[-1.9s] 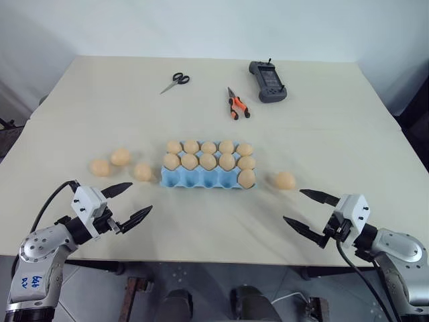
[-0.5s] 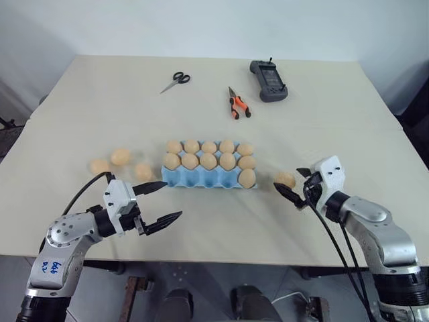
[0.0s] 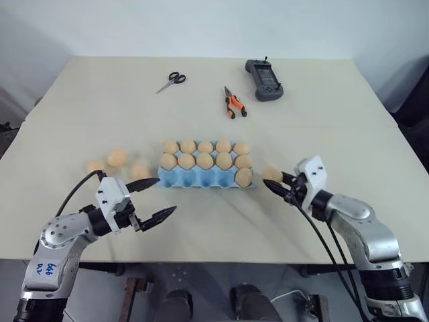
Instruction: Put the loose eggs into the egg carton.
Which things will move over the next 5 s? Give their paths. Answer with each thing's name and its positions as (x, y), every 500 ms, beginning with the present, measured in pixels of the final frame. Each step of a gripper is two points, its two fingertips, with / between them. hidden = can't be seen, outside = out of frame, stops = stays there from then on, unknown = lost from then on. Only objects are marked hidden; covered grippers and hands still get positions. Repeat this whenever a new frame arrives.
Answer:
brown egg: (272, 176) (227, 174) (227, 176) (227, 174) stops
brown egg: (139, 172) (139, 172) (139, 172) (141, 170) (144, 167) (154, 158) (150, 166) (148, 166) (158, 165) (208, 165) (209, 173)
brown egg: (117, 158) (117, 158) (117, 158) (119, 155) (123, 153) (122, 153) (123, 153) (122, 153) (123, 153) (125, 152) (120, 153)
brown egg: (96, 168) (96, 168) (96, 168) hidden hidden hidden hidden (102, 164) (102, 163) (105, 162) (101, 164)
left gripper: (160, 179)/(177, 206) (143, 183)/(162, 207) (103, 178)/(130, 195) (116, 163)/(144, 174) (128, 161)/(153, 168) (140, 156)/(150, 159) (135, 147)/(151, 155) (141, 152)/(158, 159) (157, 156)/(171, 163) (210, 152)/(221, 167) (183, 146)/(201, 166)
right gripper: (280, 172)/(263, 180) (228, 164)/(215, 180) (264, 180)/(250, 209) (269, 185)/(256, 215) (258, 181)/(246, 216) (256, 181)/(243, 215) (262, 182)/(247, 214) (263, 181)/(248, 212) (269, 180)/(252, 210) (287, 180)/(267, 206) (281, 173)/(260, 201)

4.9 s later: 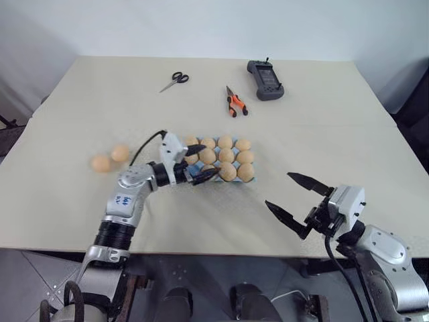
brown egg: (120, 153) (121, 153) (127, 150) (127, 150) (135, 141) (167, 144) (187, 161) (193, 169) stops
left gripper: (206, 146)/(221, 169) (91, 144)/(124, 152) (85, 162)/(117, 164) (108, 148)/(136, 152) (126, 134)/(147, 138) (163, 136)/(176, 144) (183, 151)/(196, 162) (160, 162)/(174, 185) (114, 174)/(134, 197) (88, 174)/(115, 186) (91, 158)/(119, 163)
right gripper: (287, 173)/(265, 201) (256, 170)/(241, 204) (255, 174)/(241, 207) (257, 174)/(242, 206) (258, 173)/(243, 204) (259, 172)/(243, 203) (261, 172)/(244, 202) (270, 175)/(254, 207) (277, 181)/(262, 214) (275, 183)/(262, 216) (270, 182)/(256, 215)

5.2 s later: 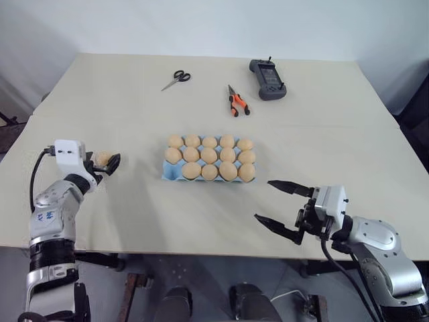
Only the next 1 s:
brown egg: (104, 160) (108, 159) (174, 166)
left gripper: (92, 152)/(120, 154) (101, 154)/(122, 154) (172, 158)/(187, 168)
right gripper: (267, 182)/(254, 215) (258, 183)/(245, 216) (266, 182)/(251, 213)

